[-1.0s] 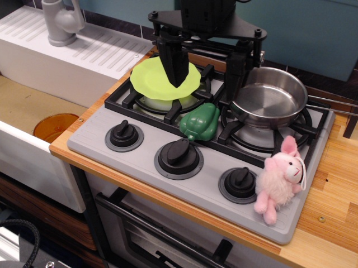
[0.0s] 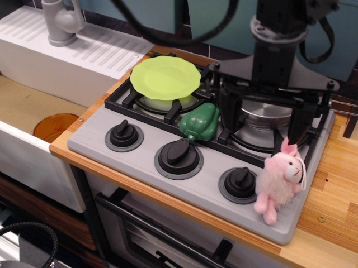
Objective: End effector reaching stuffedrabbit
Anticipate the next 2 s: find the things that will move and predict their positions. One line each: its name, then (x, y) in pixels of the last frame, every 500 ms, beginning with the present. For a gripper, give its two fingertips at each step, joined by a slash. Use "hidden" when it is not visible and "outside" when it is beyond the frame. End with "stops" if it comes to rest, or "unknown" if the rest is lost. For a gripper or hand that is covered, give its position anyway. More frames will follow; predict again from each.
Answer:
black robot gripper: (230, 132)/(292, 145) (259, 148)/(319, 161) (261, 162)/(319, 176) (260, 174)/(315, 188) (257, 183)/(310, 197)

